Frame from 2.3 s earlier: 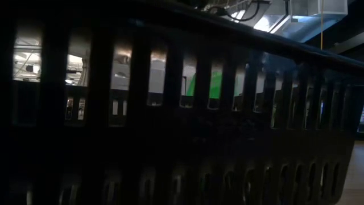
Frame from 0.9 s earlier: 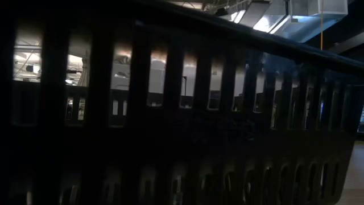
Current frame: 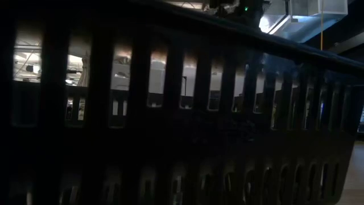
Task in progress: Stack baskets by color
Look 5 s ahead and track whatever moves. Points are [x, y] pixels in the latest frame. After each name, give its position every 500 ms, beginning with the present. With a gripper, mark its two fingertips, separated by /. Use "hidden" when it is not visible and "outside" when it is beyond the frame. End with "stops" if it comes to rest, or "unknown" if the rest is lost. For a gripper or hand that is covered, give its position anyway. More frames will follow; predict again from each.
green plastic basket: hidden hidden hidden hidden hidden [246, 109] [224, 83] [205, 62] [206, 78] [207, 95] [209, 106]
right gripper: [227, 65]/[247, 65] [239, 91]/[251, 91] [239, 102]/[256, 102] [243, 110]/[258, 110] [246, 113]/[255, 113] [243, 103]/[248, 103] [221, 72]/[226, 72] [206, 52]/[211, 52] [220, 69]/[225, 69] [215, 90]/[219, 90] [213, 99]/[218, 99]

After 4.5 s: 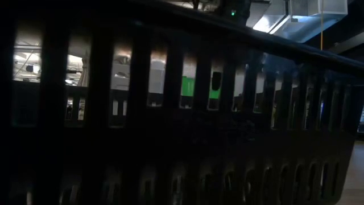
green plastic basket: [207, 95] [209, 106] hidden hidden hidden hidden hidden hidden hidden hidden hidden
left gripper: outside outside outside outside outside outside [24, 77]/[48, 77] [23, 101]/[44, 101] [25, 108]/[38, 108] [26, 108]/[33, 108] [26, 108]/[31, 108]
right gripper: [215, 90]/[219, 90] [213, 99]/[218, 99] [196, 54]/[210, 54] outside outside outside outside outside outside outside outside

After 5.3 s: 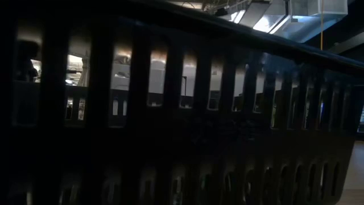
black slotted basket: [165, 114] [165, 114] [165, 114] [165, 114] [162, 110] [163, 101] [168, 106] [171, 108] [156, 112] [113, 122] [80, 127]
black slotted basket: hidden hidden [40, 60] hidden [139, 31] [136, 39] [133, 34] [130, 31] [122, 34] [98, 39] [72, 47]
stack of gray baskets: [132, 101] [132, 101] [143, 101] [143, 101] [143, 101] hidden hidden [143, 101] [143, 101] hidden [143, 101]
left gripper: [26, 108]/[31, 108] [27, 104]/[33, 104] [37, 54]/[43, 54] outside [125, 17]/[131, 17] [122, 28]/[128, 28] [119, 23]/[124, 23] [115, 20]/[121, 20] [108, 24]/[114, 24] [87, 38]/[93, 37] [67, 51]/[72, 49]

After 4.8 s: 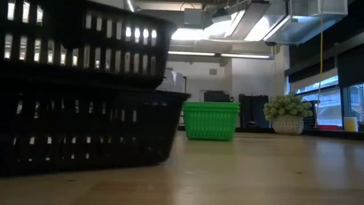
black slotted basket: [82, 128] [76, 125] [71, 123] [70, 123] [71, 124] [72, 124] [74, 118] [80, 124] [82, 123] stops
black slotted basket: [74, 43] [69, 53] [64, 68] [62, 76] [63, 76] [64, 76] [69, 71] [76, 71] [81, 107] [82, 116] [82, 116]
left gripper: [69, 48]/[75, 46] [63, 56]/[69, 54] [56, 64]/[62, 62] [53, 67]/[58, 64] [51, 66]/[57, 64] [50, 66]/[56, 63] [64, 64]/[69, 61] [70, 59]/[76, 57] [86, 63]/[92, 61] outside outside

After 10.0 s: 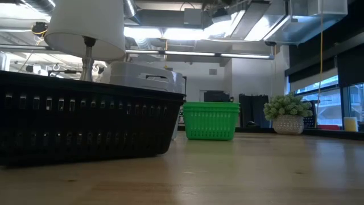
black slotted basket: [82, 122] [85, 123] [88, 124] [91, 124] [92, 124] [87, 126] stops
black slotted basket: [82, 116] [85, 116] [88, 116] [91, 116] [92, 116] [87, 118] stops
black slotted basket: hidden hidden hidden [95, 73] [99, 63] [86, 64] [81, 50] [78, 58] [77, 73] [77, 73] [78, 75]
right gripper: outside outside outside [156, 71]/[162, 66] [155, 74]/[160, 69] [142, 70]/[148, 66] [149, 54]/[155, 50] [128, 36]/[138, 36] [108, 30]/[120, 32] [118, 44]/[127, 43] [118, 62]/[133, 62]

